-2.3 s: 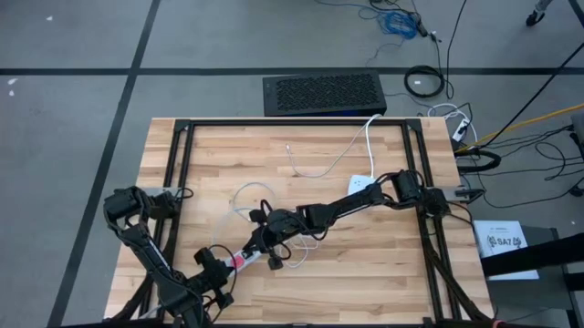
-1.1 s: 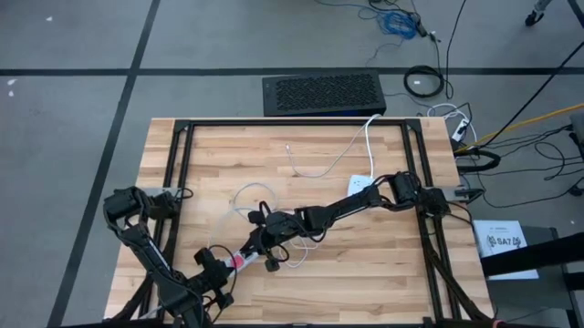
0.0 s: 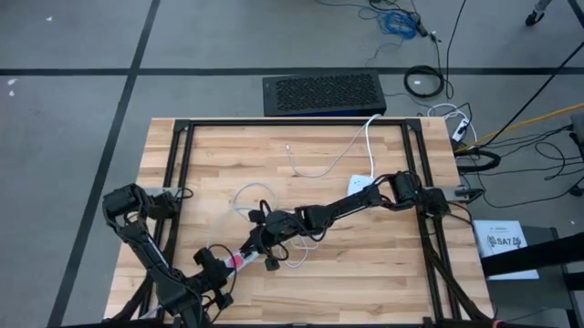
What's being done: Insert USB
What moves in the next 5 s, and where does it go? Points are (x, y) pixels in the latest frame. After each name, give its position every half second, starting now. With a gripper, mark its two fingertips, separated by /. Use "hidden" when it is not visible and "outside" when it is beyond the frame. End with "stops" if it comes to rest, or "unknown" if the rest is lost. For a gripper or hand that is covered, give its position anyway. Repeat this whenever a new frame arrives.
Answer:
white USB cable: (241, 214) (240, 214) (239, 215) (245, 223) (250, 229) (250, 227) (251, 226) (252, 227) (254, 228) stops
robot's left gripper: (234, 268)/(234, 268) (234, 268)/(234, 268) (235, 268)/(235, 268) (233, 278)/(233, 278) (237, 259)/(238, 260) (243, 242)/(247, 250) (247, 240)/(252, 247) (256, 234)/(261, 241) (256, 250)/(261, 258) (257, 254)/(258, 261) (256, 242)/(258, 248)
robot's right gripper: (243, 250)/(243, 250) (242, 247)/(242, 247) (236, 243)/(236, 243) (252, 249)/(252, 249) (262, 260)/(262, 260) (259, 252)/(259, 252) stops

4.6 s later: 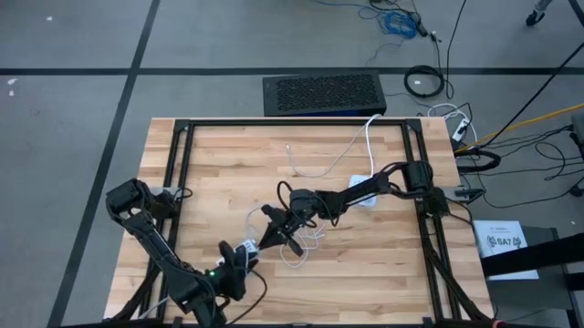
robot's left gripper: (257, 254)/(258, 260) (248, 237)/(249, 243) (257, 248)/(260, 255) (263, 251)/(264, 256) (260, 247)/(260, 247) (261, 237)/(261, 237) (267, 221)/(267, 222) (268, 217)/(268, 218) (270, 214)/(270, 214) (270, 214)/(270, 215) (262, 218)/(262, 218)
robot's right gripper: (259, 248)/(259, 248) (260, 251)/(260, 251) (260, 251)/(260, 251) (260, 251)/(260, 251) (259, 247)/(258, 247) (270, 222)/(270, 213) (275, 224)/(280, 214) (272, 220)/(278, 211) (271, 214)/(276, 206) (262, 212)/(263, 211) (256, 215)/(256, 214)

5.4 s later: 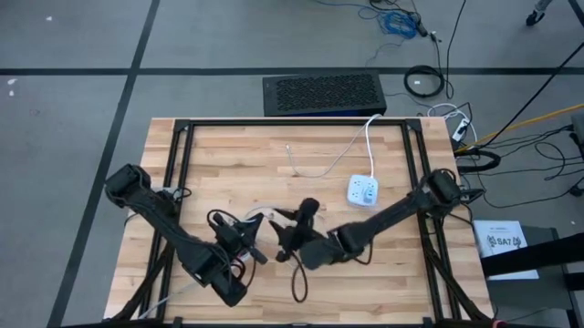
white USB cable: (257, 219) (257, 219) (257, 219) (255, 220) (253, 222) (250, 226) (247, 228) (242, 228) (235, 229) stops
robot's left gripper: (262, 214)/(262, 214) (265, 212)/(265, 212) (265, 212)/(265, 212) (265, 212)/(265, 213) (261, 219)/(261, 220) (247, 231)/(248, 231) (247, 237)/(249, 241) (237, 245)/(240, 256) (225, 253)/(228, 262) (226, 276)/(227, 291) (232, 279)/(233, 284)
robot's right gripper: (270, 218)/(276, 207) (267, 210)/(271, 204) (265, 210)/(265, 208) (261, 214)/(265, 207) (255, 222)/(255, 222) (236, 248)/(236, 248) (241, 258)/(241, 258) (237, 254)/(237, 254) (233, 247)/(233, 247) (232, 245)/(232, 245) (229, 251)/(229, 251)

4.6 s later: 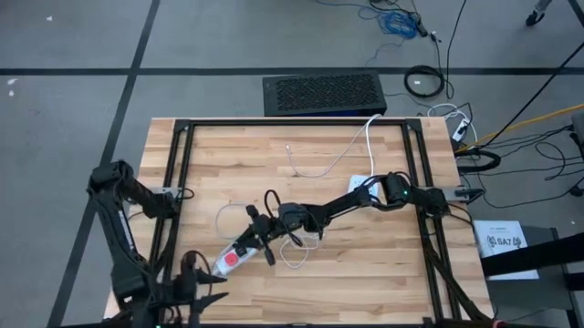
white USB cable: (233, 227) (233, 226) (233, 219) (235, 212) stops
robot's left gripper: (228, 280)/(229, 293) (230, 277)/(231, 280) (226, 273)/(226, 274) (225, 262)/(225, 262) stops
robot's right gripper: (232, 245)/(232, 245) (227, 254)/(227, 254) (225, 254)/(225, 254) (221, 254)/(221, 254) (222, 257)/(222, 257) (223, 255)/(223, 255) (223, 255)/(223, 255) (226, 262)/(226, 262) (228, 261)/(228, 261) (229, 259)/(229, 259) (228, 259)/(227, 254)

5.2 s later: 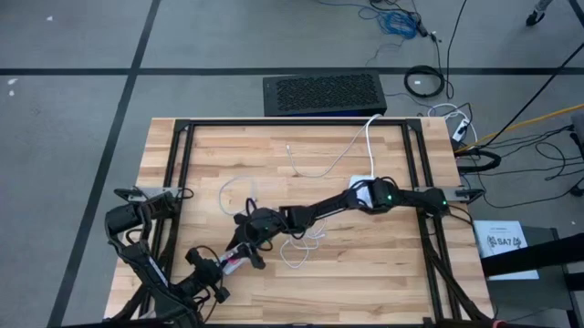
white USB cable: (236, 210) (236, 211) (236, 213) (235, 218) (228, 225) (225, 228) stops
long white USB cable: (329, 155) (329, 155) (329, 155) (329, 155) (329, 155) (329, 157) (328, 160) (328, 163) (329, 165) (332, 169) (325, 162)
robot's left gripper: (228, 260)/(228, 261) (227, 261)/(227, 262) (231, 258)/(231, 258) (227, 252)/(228, 255) (212, 214)/(215, 222) (210, 200)/(213, 208) (215, 206)/(219, 213) (217, 201)/(221, 209) (220, 210)/(224, 217) (222, 215)/(225, 222) (221, 217)/(223, 225)
robot's right gripper: (229, 256)/(226, 248) (238, 249)/(234, 238) (300, 244)/(297, 234) (335, 240)/(332, 231) (332, 225)/(332, 215) (305, 240)/(301, 230) (305, 170)/(307, 163) (289, 199)/(289, 197) (309, 197)/(308, 192) (335, 208)/(331, 199) (322, 207)/(322, 206)

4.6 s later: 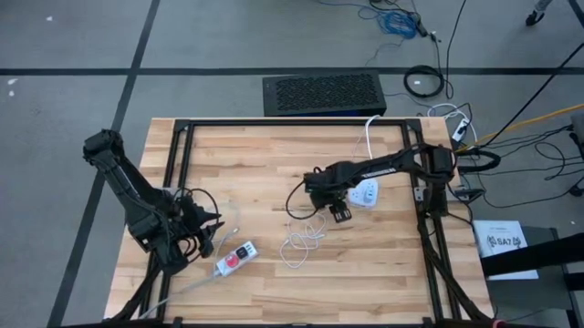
long white USB cable: (332, 169) (323, 160) (315, 151) (307, 148) (302, 155) (297, 160) (297, 160) (297, 160) (275, 164) (257, 167) (250, 168)
robot's right gripper: (333, 209)/(330, 200) (307, 208)/(307, 207) (261, 184)/(261, 184) (243, 153)/(243, 153) (254, 167)/(253, 162) (326, 115)/(328, 105) (351, 130)/(352, 122) (351, 130)/(352, 125) (335, 139)/(335, 139) (278, 150)/(278, 150) (266, 137)/(269, 130)

